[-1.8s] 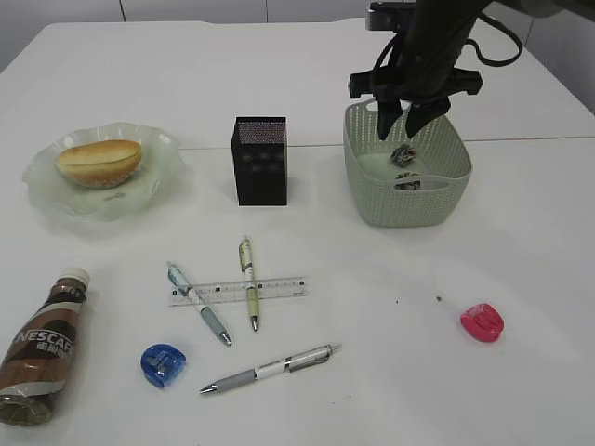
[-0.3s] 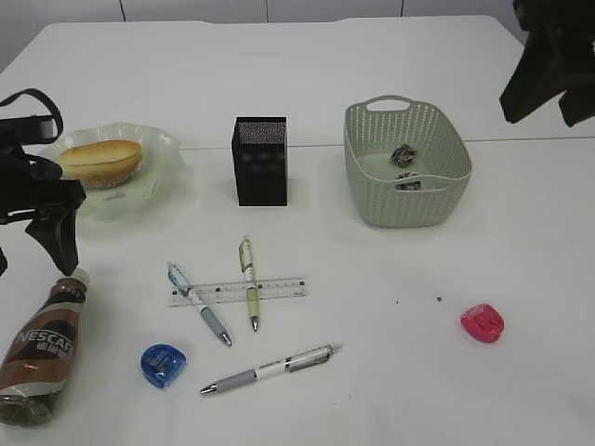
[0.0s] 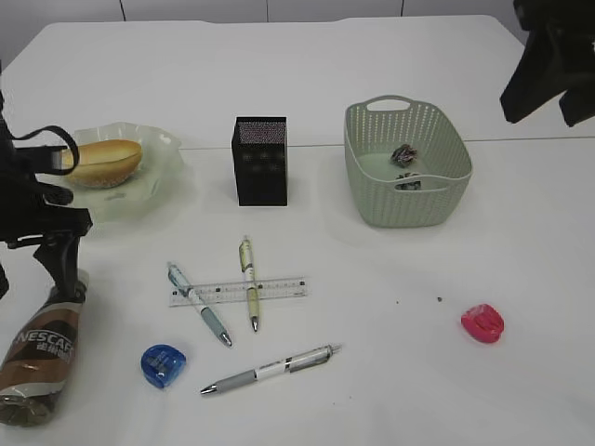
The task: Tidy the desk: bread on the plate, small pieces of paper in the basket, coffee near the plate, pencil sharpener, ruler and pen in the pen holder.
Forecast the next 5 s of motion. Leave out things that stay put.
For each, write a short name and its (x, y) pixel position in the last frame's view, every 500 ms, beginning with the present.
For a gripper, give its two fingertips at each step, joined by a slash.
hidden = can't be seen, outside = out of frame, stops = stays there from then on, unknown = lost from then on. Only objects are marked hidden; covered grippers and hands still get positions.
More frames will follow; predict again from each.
brown Nescafe coffee bottle: (44, 349) (44, 349) (44, 349) (35, 354) (16, 348) (9, 244) (41, 182) (73, 222) (86, 218) (90, 221) (91, 222)
robot's left gripper: (3, 290)/(64, 288) (15, 326)/(73, 324) (24, 345)/(79, 343) (38, 346)/(66, 344) (14, 349)/(42, 348) outside/(15, 201) (31, 159)/(56, 159) (70, 206)/(93, 206) (84, 204)/(106, 204) (85, 197)/(120, 198) (73, 158)/(110, 161)
robot's right gripper: (512, 109)/(562, 113) (512, 109)/(562, 113) (515, 110)/(564, 112) (521, 110)/(571, 111) (528, 110)/(579, 109) (538, 109)/(588, 107) (562, 106)/outside (563, 105)/outside (570, 104)/outside stops

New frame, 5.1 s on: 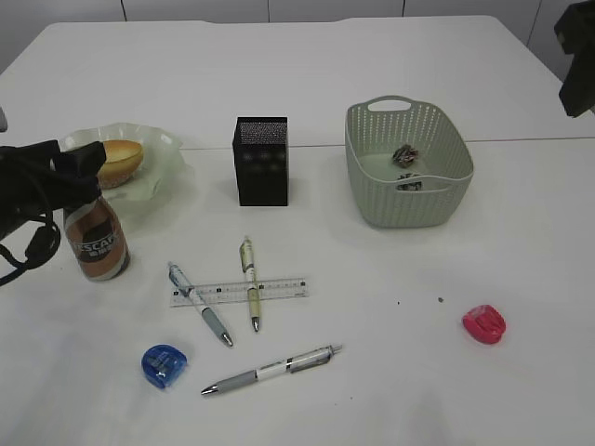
robot's left gripper: (69, 152)/(106, 154) (25, 123)/(68, 128) outside (38, 310)/(83, 331) (122, 320)/(160, 344) (138, 345)/(175, 370) (145, 343)/(181, 367) (148, 353)/(184, 377) (145, 352)/(181, 375) (142, 354)/(178, 377) (142, 359)/(178, 381)

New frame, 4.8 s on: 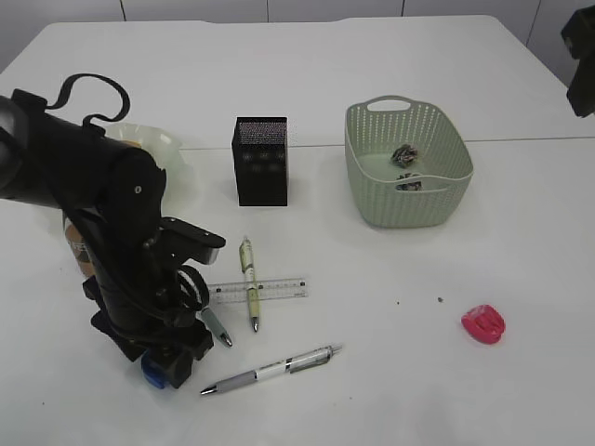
blue pencil sharpener: (163, 365) (162, 366) (161, 367) (164, 363) (165, 363) (165, 362) (158, 373) (141, 374) (177, 263) hidden hidden
robot's left gripper: (142, 359)/(178, 381) (143, 360)/(178, 382) (143, 366)/(171, 383) (148, 360)/(179, 379) (152, 354)/(187, 375) (153, 358)/(187, 378) (155, 364)/(180, 378) (128, 387)/(154, 403) (168, 254)/(196, 265) (233, 94)/(261, 98) (254, 96)/(278, 99)

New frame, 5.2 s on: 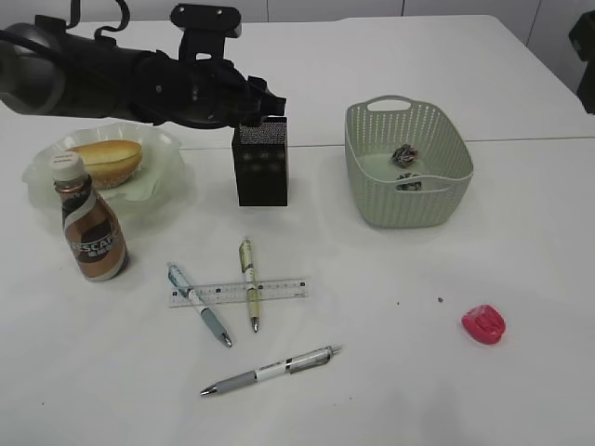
robot's left gripper: (253, 99)/(277, 103) (254, 109)/(276, 113) (244, 107)/(270, 110) (242, 117)/(270, 121) (217, 104)/(248, 108) (155, 140)/(189, 148) (123, 59)/(163, 61) outside outside stops
robot's right gripper: (593, 100)/outside outside outside outside outside (574, 105)/outside (568, 210)/outside (533, 263)/(575, 249) (479, 304)/(520, 285) (469, 334)/(506, 313) (466, 331)/(502, 310)

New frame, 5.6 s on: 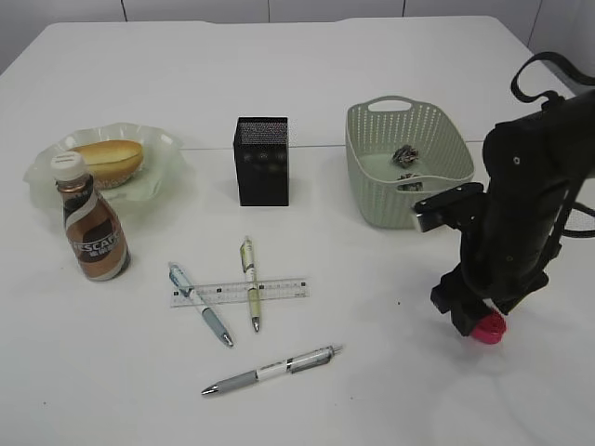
pink pencil sharpener: (482, 322) (483, 325) (481, 327) (474, 333) (454, 315) hidden hidden hidden hidden hidden hidden
robot's right gripper: (465, 330)/(498, 311) (465, 337)/(498, 319) (463, 336)/(490, 321) (459, 339)/(481, 329) (437, 322)/(462, 317) (431, 257)/(456, 252) (374, 148)/(398, 140) (292, 79)/(314, 73) (262, 105)/(282, 101) stops

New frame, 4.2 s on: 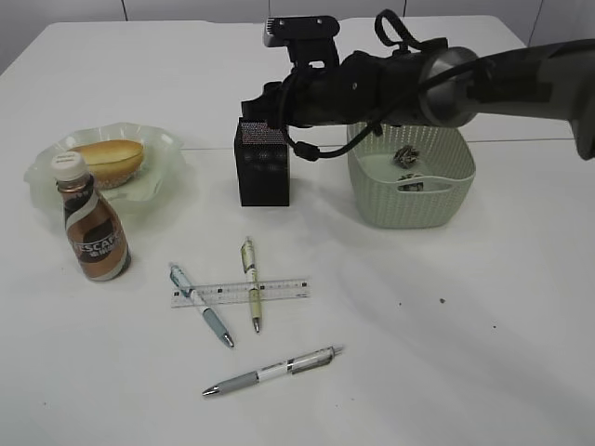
robot's right gripper: (261, 109)/(281, 106) (260, 109)/(280, 106) (261, 104)/(281, 101) (256, 117)/(276, 114) (250, 115)/(270, 112) (249, 118)/(271, 115) (246, 130)/(272, 127) (241, 117)/(268, 114) (243, 105)/(273, 100) (275, 158)/(305, 151) (300, 161)/(333, 154)

